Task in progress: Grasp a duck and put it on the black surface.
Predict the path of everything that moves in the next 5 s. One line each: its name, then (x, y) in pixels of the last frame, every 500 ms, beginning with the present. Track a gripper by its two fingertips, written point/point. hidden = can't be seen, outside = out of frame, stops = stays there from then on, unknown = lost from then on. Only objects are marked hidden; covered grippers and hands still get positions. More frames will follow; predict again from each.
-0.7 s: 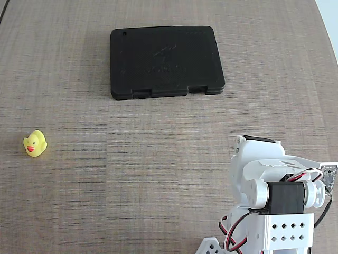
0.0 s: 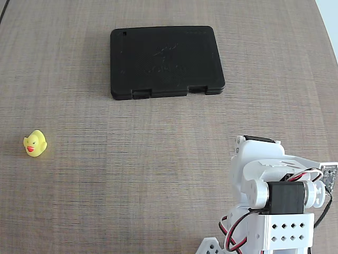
gripper: (239, 156)/(239, 155) (239, 156)/(239, 155) (239, 89)/(239, 88) (92, 95)/(86, 86) (38, 143)/(10, 117) (55, 155)/(29, 132) (61, 155)/(35, 132) (55, 163)/(29, 141) (48, 157)/(23, 135) (48, 158)/(33, 145) (47, 157)/(42, 152)

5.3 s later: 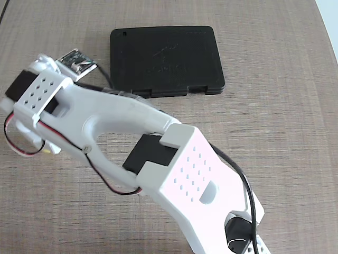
yellow rubber duck: (48, 141) (99, 98) (150, 55) (161, 46) stops
gripper: (57, 140)/(51, 135) (148, 41)/(146, 34) (163, 56)/(161, 49) (166, 58)/(165, 52) (170, 58)/(166, 42) (194, 31)/outside (258, 59)/(259, 43) (238, 132)/(238, 131) (248, 139)/(249, 138) (240, 155)/(241, 154) (248, 156)/(248, 155)

